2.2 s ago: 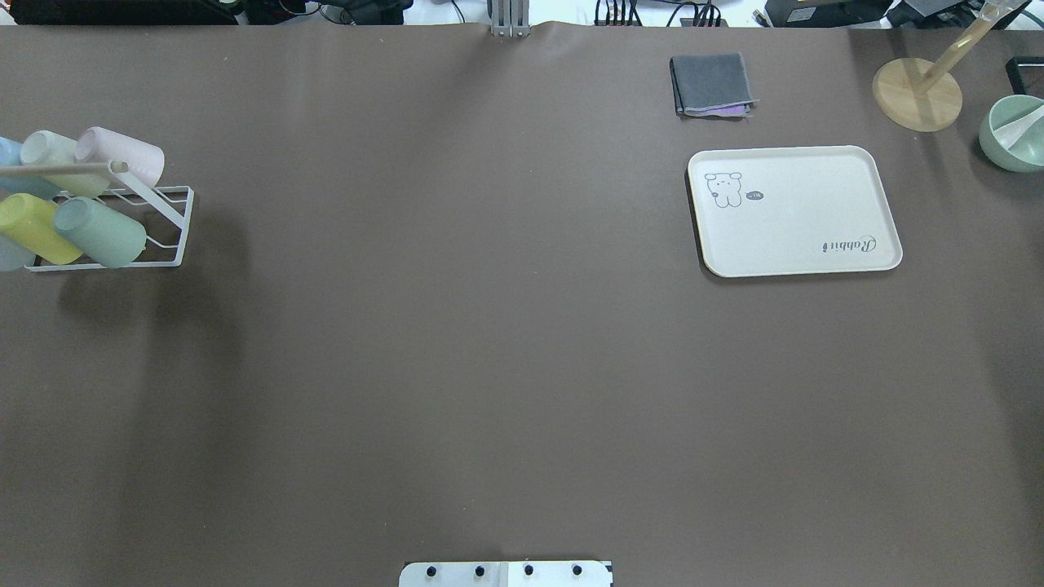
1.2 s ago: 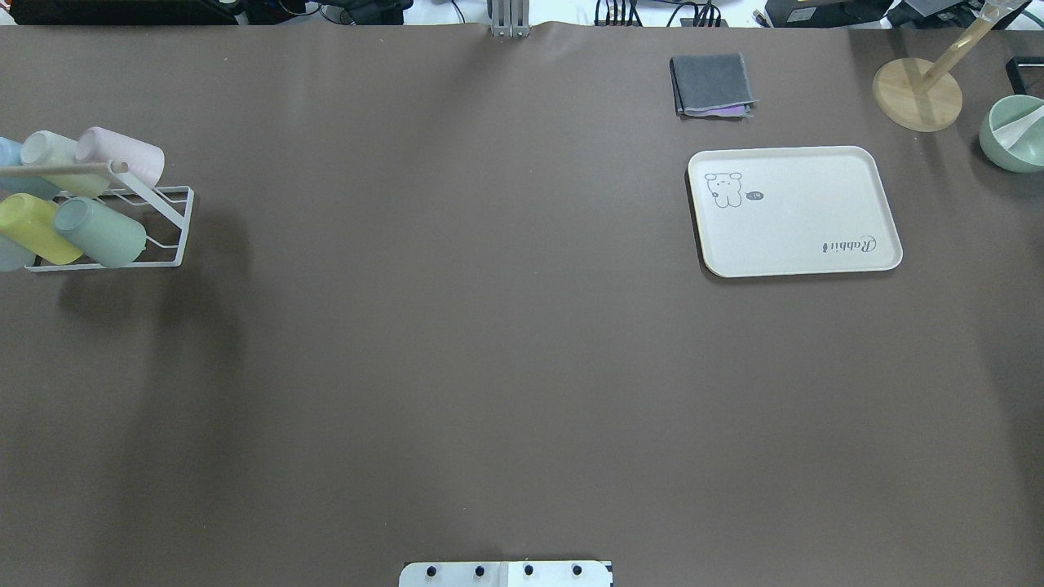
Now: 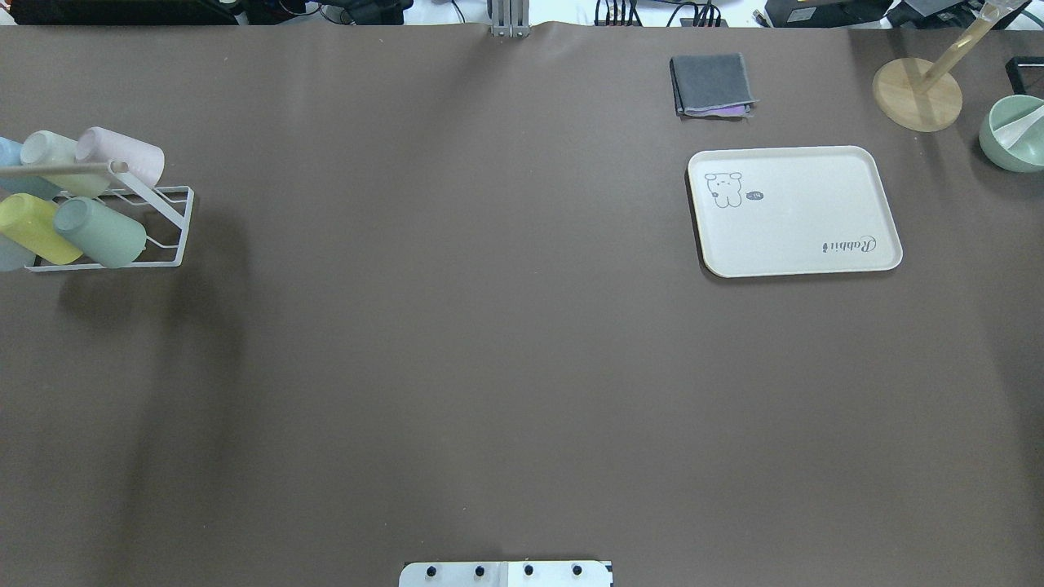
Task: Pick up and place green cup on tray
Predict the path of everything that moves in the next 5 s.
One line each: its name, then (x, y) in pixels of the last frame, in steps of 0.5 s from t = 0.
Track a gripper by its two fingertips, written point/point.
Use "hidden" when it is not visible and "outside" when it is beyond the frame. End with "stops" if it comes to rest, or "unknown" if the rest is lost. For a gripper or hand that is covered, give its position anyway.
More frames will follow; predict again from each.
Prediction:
robot's left gripper: outside outside outside outside outside outside outside outside outside outside/(24, 283) (40, 218)/(62, 294)
robot's right gripper: outside outside outside outside (952, 172)/(1001, 176) (875, 172)/(921, 176) (868, 186)/(914, 190) (877, 199)/(922, 203) (889, 214)/(930, 216) (884, 214)/(912, 215) (871, 217)/(897, 218)

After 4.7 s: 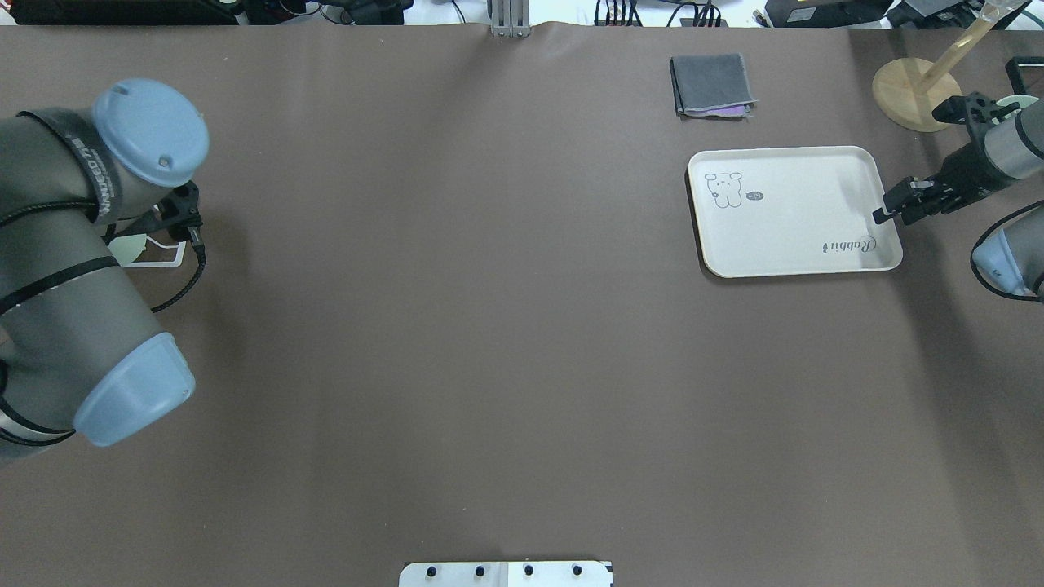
white rabbit tray: (794, 210) (791, 210) (785, 210) (779, 210) (773, 210) (772, 212) (761, 207) (700, 192) (590, 196) (509, 236) (493, 274)
robot's left gripper: (13, 218)/(44, 293) (55, 224)/(72, 299) (74, 241)/(77, 316) (80, 230)/(70, 302) (110, 193)/(73, 254) (102, 208)/(59, 266) (97, 221)/(55, 279) (112, 227)/(71, 283) (117, 231)/(76, 286) (115, 231)/(75, 286) (118, 221)/(78, 275)
robot's right gripper: (878, 215)/(906, 216) (870, 217)/(895, 217) (866, 211)/(874, 211) (864, 208)/(872, 209) (864, 211)/(872, 211) (863, 212)/(869, 213) (861, 210)/(863, 210) (812, 200)/(814, 200) (696, 199)/(699, 199) (598, 253)/(601, 253) (595, 278)/(598, 278)

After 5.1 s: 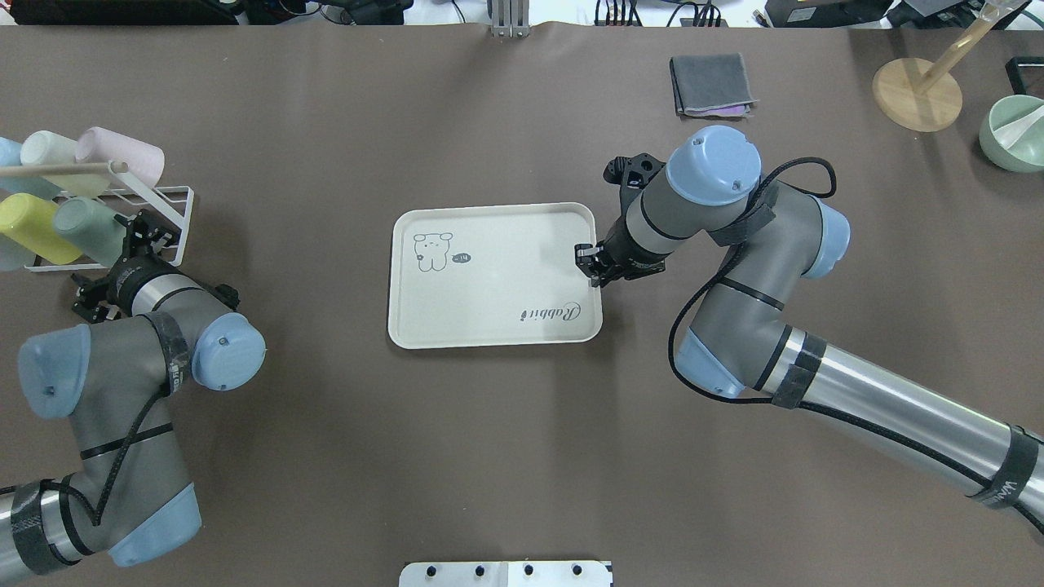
green cup: (99, 232) (99, 232) (99, 232) (99, 232) (91, 231) (78, 227) stops
robot's left gripper: (118, 219)/(78, 273) (118, 215)/(77, 269) (119, 216)/(78, 269) (119, 214)/(78, 265) (117, 213)/(77, 265) (103, 219)/(78, 251) (86, 227)/(86, 228) (95, 217)/(85, 231) (116, 200)/(77, 251) (108, 200)/(68, 252) (93, 190)/(55, 243)
robot's right gripper: (596, 279)/(599, 279) (607, 278)/(620, 279) (697, 204)/(748, 206) (922, 171)/(982, 156) outside outside outside outside outside outside outside

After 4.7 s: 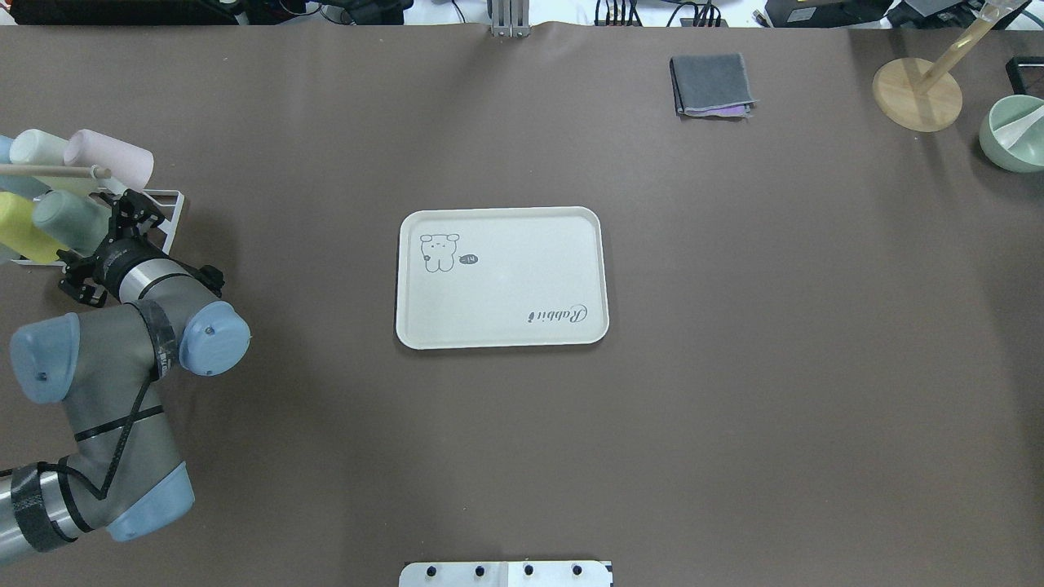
green cup: (75, 222) (74, 221) (73, 220) (70, 219) (77, 215) (84, 211) (85, 204) (76, 195) (62, 186) (48, 179) (34, 173)
robot's left gripper: (103, 197)/(63, 249) (91, 189)/(53, 242) (90, 188)/(50, 239) (86, 192)/(54, 234) (87, 193)/(58, 230) (104, 187)/(72, 222) (107, 182)/(73, 217) (96, 172)/(60, 206) (82, 163)/(44, 197) (67, 157)/(26, 192) (56, 156)/(12, 191)

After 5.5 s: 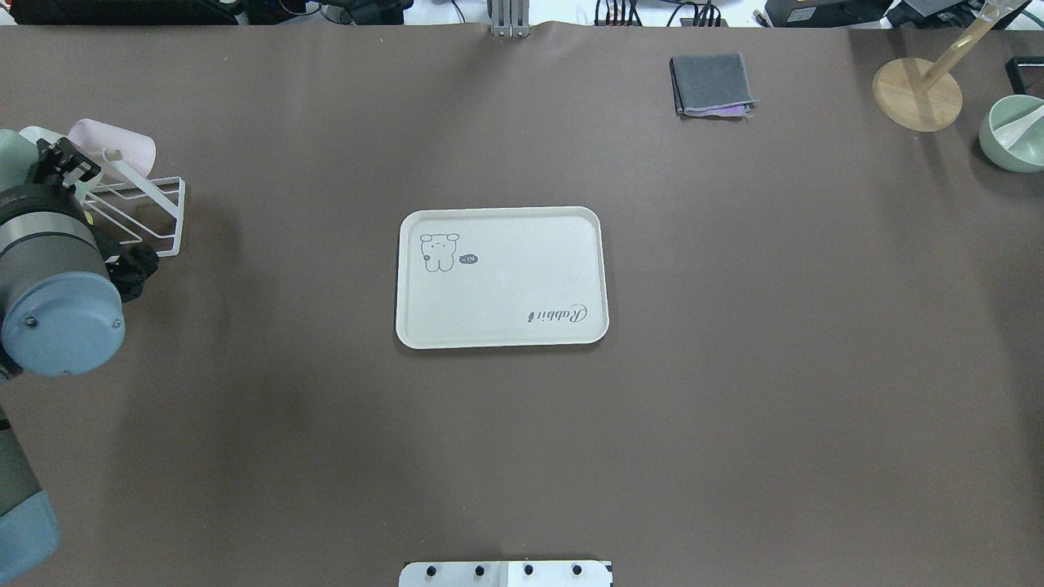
green cup: (20, 166) (85, 184) (178, 227) (270, 278) (339, 273) (413, 263) (500, 246) (515, 249) (505, 244) (492, 208) (495, 200)
robot's left gripper: (45, 146)/outside (98, 156)/(70, 198) (184, 193)/(183, 238) (263, 249)/(279, 294) (307, 260)/(334, 304) (414, 237)/(447, 276) (487, 228)/(520, 264) (504, 235)/(538, 269) (495, 233)/(529, 263) (480, 198)/(514, 226) (487, 186)/(521, 212)

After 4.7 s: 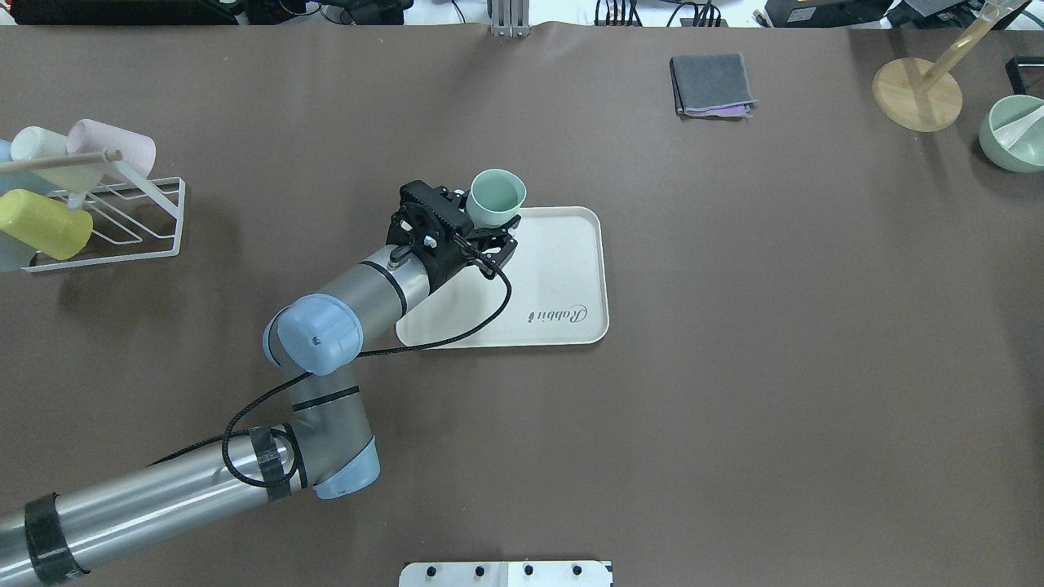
green cup: (494, 199) (495, 200) (493, 209) (507, 221) (512, 229) (511, 234) (508, 239) (502, 243) (495, 249) stops
robot's left gripper: (483, 190)/(518, 217) (484, 189)/(518, 215) (480, 200)/(513, 226) (494, 218)/(525, 245) (510, 221)/(542, 249) (505, 226)/(536, 253) (500, 229)/(531, 256) (496, 227)/(532, 259) (491, 224)/(534, 262) (485, 224)/(528, 263) (488, 211)/(533, 252)

